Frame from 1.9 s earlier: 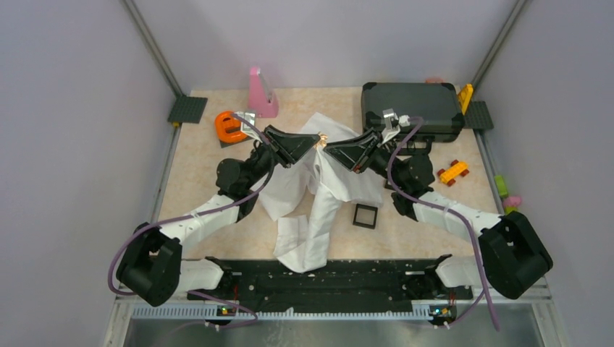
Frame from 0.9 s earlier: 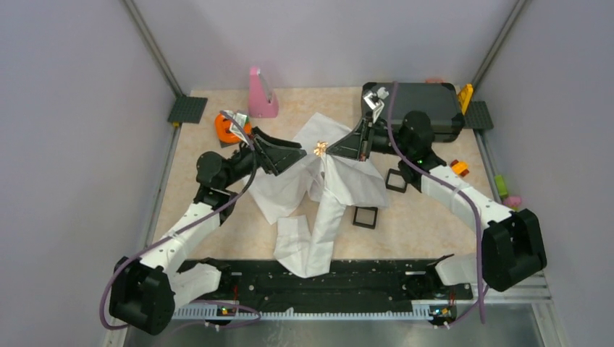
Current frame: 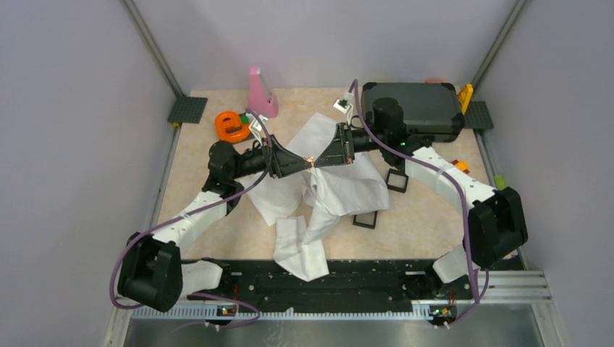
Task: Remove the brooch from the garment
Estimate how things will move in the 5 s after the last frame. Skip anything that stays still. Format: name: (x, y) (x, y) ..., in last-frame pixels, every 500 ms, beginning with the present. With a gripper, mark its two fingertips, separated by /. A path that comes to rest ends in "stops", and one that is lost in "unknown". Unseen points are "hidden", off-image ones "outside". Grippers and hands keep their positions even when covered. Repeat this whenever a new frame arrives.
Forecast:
robot's right gripper: (314, 164)/(314, 164) (314, 164)/(314, 164) (315, 167)/(315, 166) (319, 170)/(322, 165) (312, 162)/(314, 158) (309, 160)/(310, 158) (309, 160)/(310, 159) (306, 160)/(307, 159) (305, 173)/(308, 167) (313, 182)/(316, 177) (319, 163)/(320, 163)

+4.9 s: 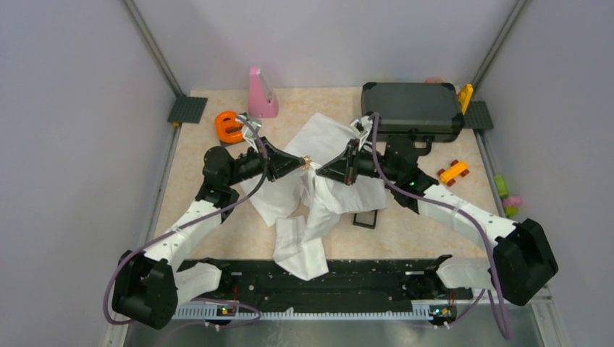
robot's right gripper: (317, 170)/(317, 170) (322, 161)/(322, 161) (314, 161)/(322, 154) (315, 169)/(315, 162) (311, 161)/(311, 155) (308, 159)/(307, 156) stops

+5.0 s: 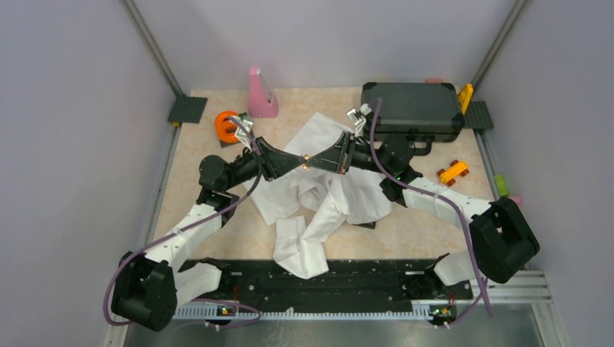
small sparkly brooch: (306, 161) (305, 160) (303, 160) (313, 166) (313, 170) (313, 170) stops
robot's left gripper: (304, 158)/(304, 158) (302, 157)/(302, 157) (300, 158)/(300, 158) (308, 168)/(308, 168) (313, 175)/(313, 175) (313, 169)/(315, 181) (306, 155)/(320, 184) (302, 157)/(316, 184) (309, 159)/(321, 186) (314, 162)/(321, 180) (315, 165)/(321, 179)
robot's right gripper: (307, 160)/(307, 160) (312, 156)/(313, 154) (319, 155)/(323, 153) (321, 156)/(325, 164) (313, 162)/(315, 168) (313, 164)/(313, 165) (318, 170)/(318, 170) (319, 165)/(319, 165) (317, 165)/(317, 165) stops

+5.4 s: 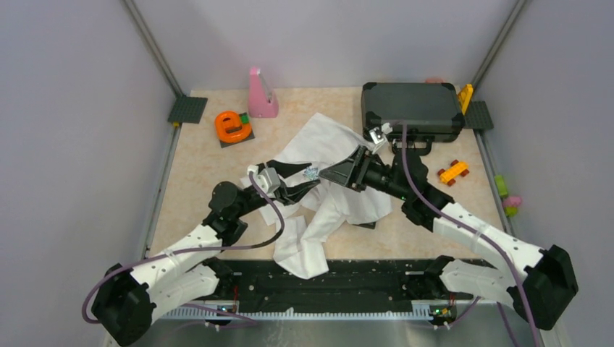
small sparkly brooch: (311, 173) (295, 174) (290, 178) (298, 185) (307, 189) (310, 191) stops
white garment: (318, 191) (313, 188) (306, 181) (299, 169) stops
small black square box: hidden hidden (396, 180) (396, 180) (396, 180) (396, 180) (396, 180) (396, 180) (396, 180) (392, 180) (383, 178)
robot's left gripper: (313, 166)/(320, 179) (296, 169)/(305, 180) (284, 171)/(294, 180) (297, 178)/(305, 187) (310, 184)/(317, 194) stops
robot's right gripper: (320, 172)/(327, 175) (329, 197)/(346, 194) (266, 90)/(282, 85) (342, 151)/(365, 148) (378, 178)/(404, 182) (373, 183)/(399, 188) (381, 173)/(408, 179) (386, 176)/(411, 182) (387, 175)/(409, 181) (387, 176)/(407, 182) (376, 174)/(393, 179)

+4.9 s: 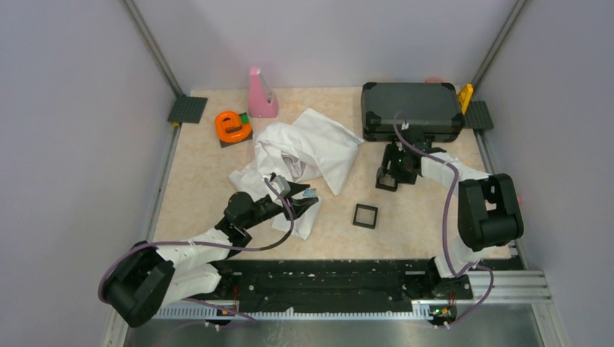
small sparkly brooch: (310, 194) (312, 197) (315, 200) (318, 203) (317, 205) (319, 207) (325, 210) (328, 213) hidden hidden hidden
small black square box: (388, 179) (368, 188) (351, 199) (337, 208) (336, 210) (336, 211) (335, 214) (333, 215) stops
robot's left gripper: (312, 187)/(318, 198) (315, 194)/(321, 204) (321, 198)/(325, 210) (321, 198)/(325, 210) (318, 200)/(323, 211) (316, 199)/(321, 210) (326, 207)/(330, 218) (330, 207)/(333, 218) (332, 208)/(335, 220) stops
robot's right gripper: (379, 175)/(397, 180) (347, 187)/(361, 187) (334, 204)/(346, 201) (331, 207)/(343, 204) (333, 203)/(344, 202) (334, 207)/(345, 209) (334, 206)/(343, 208) (334, 208)/(342, 210) stops

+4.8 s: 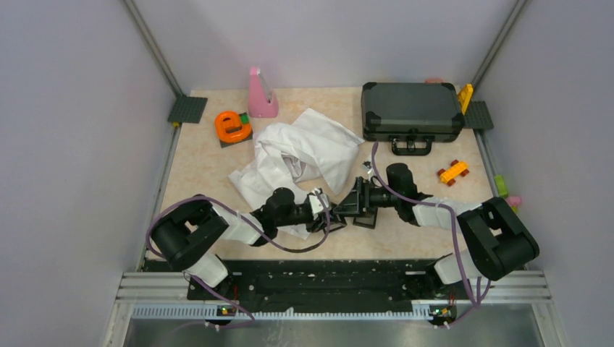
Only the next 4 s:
small sparkly brooch: hidden hidden hidden (350, 199) (381, 183) (397, 180) stops
small black square box: (333, 219) (333, 219) (338, 213) (349, 200) (382, 183) (397, 180) stops
robot's left gripper: (334, 210)/(338, 221) (336, 211)/(340, 225) (331, 208)/(337, 230) (312, 201)/(325, 220) (307, 199)/(322, 216) (303, 197)/(319, 214) (259, 172)/(284, 177) (203, 169)/(228, 160) (204, 177)/(227, 169)
robot's right gripper: (334, 210)/(341, 213) (334, 209)/(343, 213) (335, 209)/(345, 212) (344, 195)/(358, 196) (377, 178)/(393, 182) (388, 175)/(411, 181) (426, 158)/(451, 171) (442, 176)/(466, 190) (425, 172)/(447, 178)

